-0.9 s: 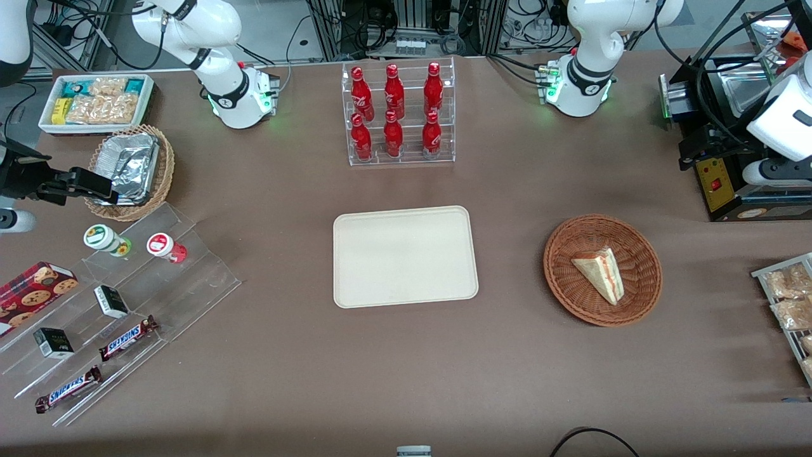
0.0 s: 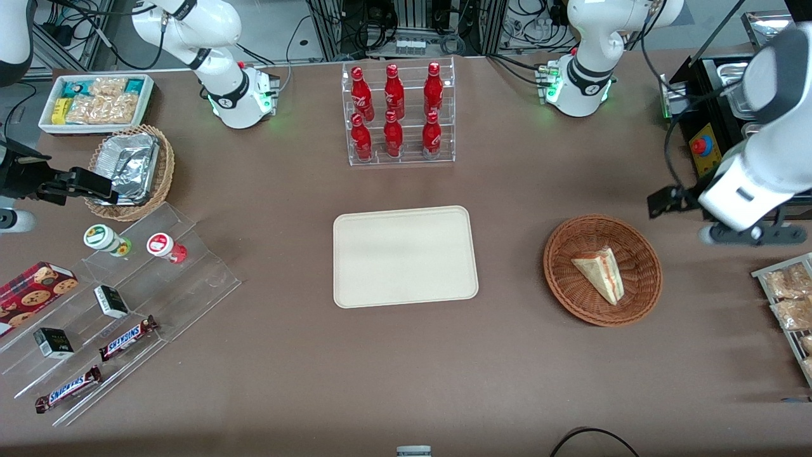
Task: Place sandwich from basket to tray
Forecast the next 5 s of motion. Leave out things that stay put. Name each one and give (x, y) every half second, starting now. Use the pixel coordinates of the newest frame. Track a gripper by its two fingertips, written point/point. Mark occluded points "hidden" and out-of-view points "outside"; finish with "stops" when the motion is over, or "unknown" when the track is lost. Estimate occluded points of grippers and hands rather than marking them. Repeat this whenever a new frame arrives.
triangular sandwich: (601, 273) (601, 273) (601, 273) (601, 273) (596, 274) (591, 275) (585, 275) (498, 264) (433, 257) (408, 253) (401, 251)
gripper: (653, 213)/(702, 213) (621, 259)/(664, 255) (604, 271)/(640, 261) (595, 268)/(628, 256) (590, 266)/(621, 253) (598, 267)/(609, 262) (589, 260)/(596, 258) (488, 240)/(494, 239) (423, 240)/(430, 240) (406, 243)/(412, 243) (400, 237)/(405, 238)

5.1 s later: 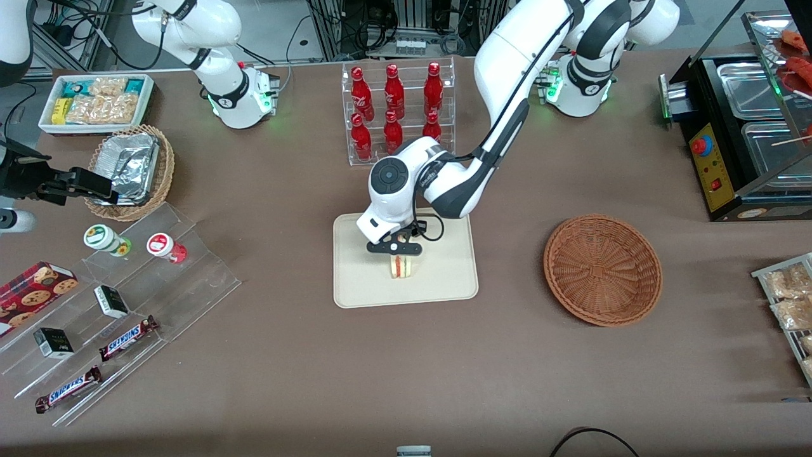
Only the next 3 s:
gripper: (397, 237)/(406, 238) (388, 241)/(422, 241) (425, 239)/(467, 233) (522, 226)/(568, 215) (617, 208)/(667, 201) (665, 179)/(716, 177) (665, 173)/(716, 171)

